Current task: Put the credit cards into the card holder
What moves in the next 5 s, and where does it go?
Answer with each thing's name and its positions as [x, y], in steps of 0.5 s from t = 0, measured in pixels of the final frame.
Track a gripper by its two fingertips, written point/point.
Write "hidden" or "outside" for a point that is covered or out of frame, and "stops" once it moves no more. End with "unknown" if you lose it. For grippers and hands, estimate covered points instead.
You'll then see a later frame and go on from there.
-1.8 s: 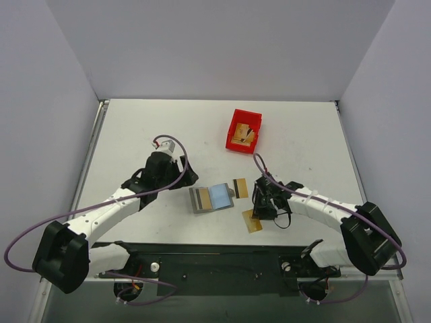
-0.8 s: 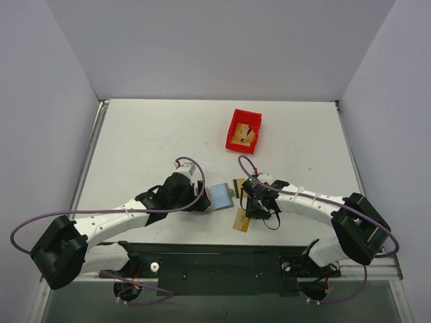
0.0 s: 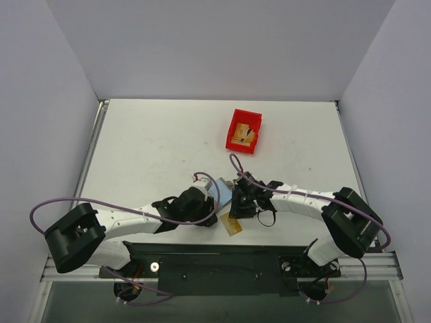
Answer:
gold credit card: [231, 224] [228, 226] [227, 226] [227, 226] [223, 227] [217, 227] [213, 229] [210, 229] [209, 229] stops
robot's left gripper: [208, 217]/[217, 220] [210, 218]/[217, 219] [212, 222]/[215, 223] [203, 212]/[205, 212] [207, 222]/[208, 222] [208, 228]/[209, 228] [208, 231]/[209, 231] [203, 241]/[204, 241] [198, 233]/[200, 233] [195, 227]/[195, 227] [198, 228]/[198, 228]
robot's right gripper: [231, 217]/[235, 217] [228, 220]/[232, 221] [228, 220]/[232, 221] [228, 220]/[232, 221] [225, 225]/[229, 225] [219, 228]/[223, 228] [216, 229]/[220, 229] [211, 233]/[215, 232] [217, 229]/[221, 228] [222, 216]/[222, 216] [212, 221]/[212, 221]

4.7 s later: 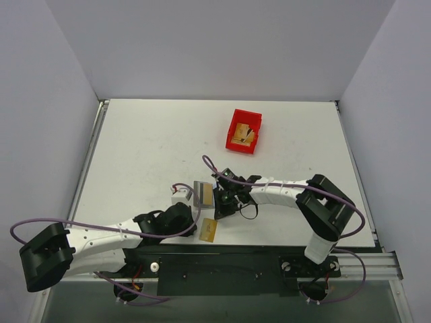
gold credit card: [209, 229] [206, 233] [205, 236] [205, 238] [205, 238] [205, 238] [205, 238] [206, 238] [210, 232] [222, 195] [223, 167]
robot's left gripper: [196, 227]/[196, 227] [200, 231]/[200, 231] [200, 236]/[200, 236] [200, 234]/[200, 234] [195, 225]/[195, 225] [200, 226]/[200, 226] [198, 234]/[198, 234] [201, 237]/[201, 237] [196, 235]/[196, 235] [186, 187]/[200, 188] [196, 167]/[208, 168]
robot's right gripper: [216, 218]/[216, 218] [211, 222]/[211, 222] [208, 223]/[208, 223] [204, 224]/[204, 224] [216, 220]/[221, 219] [217, 245]/[224, 245] [206, 248]/[213, 250] [204, 248]/[210, 250] [208, 247]/[208, 247] [220, 207]/[220, 207] [223, 177]/[223, 177]

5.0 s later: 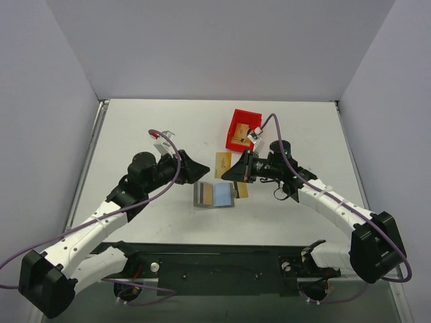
gold credit card: [223, 165] [217, 166] [218, 166] [220, 166] [223, 165] [223, 162] [222, 161] [223, 162] [235, 168] [236, 180] [233, 186]
robot's left gripper: [197, 167]/[209, 168] [208, 166]/[215, 167] [213, 165]/[213, 165] [214, 165]/[214, 165] [218, 163]/[218, 163] [217, 161]/[217, 161] [217, 160]/[217, 160] [214, 160]/[218, 161] [200, 157]/[209, 157] [221, 185]/[221, 185] [211, 172]/[211, 172]
robot's right gripper: [222, 177]/[222, 177] [217, 177]/[217, 177] [217, 179]/[217, 179] [224, 173]/[226, 173] [225, 163]/[228, 163] [225, 161]/[226, 161] [225, 162]/[225, 162] [225, 164]/[225, 164] [238, 165]/[238, 165] [239, 182]/[239, 182] [232, 187]/[232, 187]

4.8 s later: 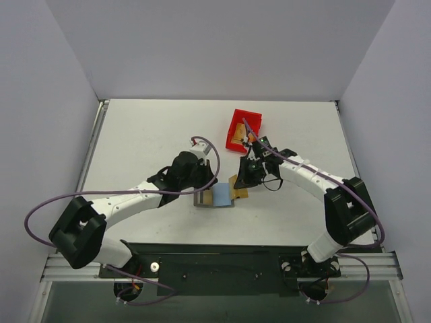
robot's left gripper: [217, 180]/[217, 180] [212, 174]/[212, 174] [217, 181]/[217, 181] [219, 185]/[219, 185] [219, 187]/[219, 187] [226, 195]/[226, 195] [226, 194]/[226, 194] [223, 193]/[223, 193] [215, 194]/[215, 194] stops

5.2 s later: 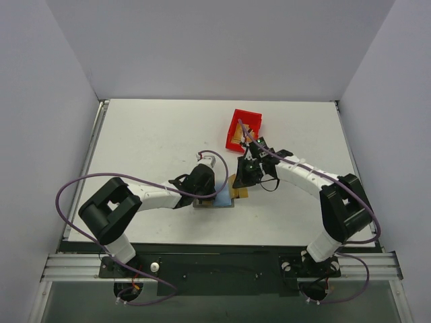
gold credit card: [233, 186] [232, 188] [232, 189] [231, 190] [232, 188] [232, 190] [230, 189] [229, 190] [228, 192] stops
robot's left gripper: [214, 194]/[214, 194] [214, 194]/[214, 194] [214, 194]/[214, 194] [214, 194]/[214, 194] [214, 194]/[214, 194] [214, 194]/[214, 194] [214, 194]/[214, 194] [214, 194]/[214, 194] [212, 194]/[212, 194] [201, 188]/[201, 188] [188, 186]/[188, 186]
robot's right gripper: [234, 187]/[234, 187] [232, 188]/[232, 188] [231, 190]/[231, 190] [231, 190]/[231, 190] [233, 188]/[233, 188] [231, 190]/[231, 190] [228, 190]/[228, 190] [226, 190]/[226, 190] [227, 195]/[227, 195] stops

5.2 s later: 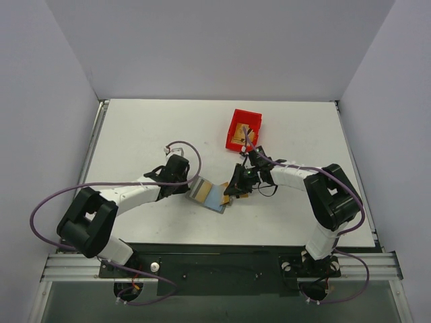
gold credit card: [227, 193] [223, 191] [215, 190] [211, 193] [211, 193] [212, 191] [218, 192] [223, 193] stops
robot's left gripper: [185, 187]/[185, 187] [191, 194]/[191, 194] [194, 197]/[194, 197] [185, 198]/[185, 198] [201, 187]/[201, 187] [204, 197]/[204, 197] stops
robot's right gripper: [225, 194]/[225, 194] [220, 192]/[220, 192] [214, 191]/[214, 191] [212, 194]/[212, 194] [211, 194]/[211, 194] [211, 193]/[211, 193] [219, 187]/[219, 187] [224, 193]/[224, 193] stops

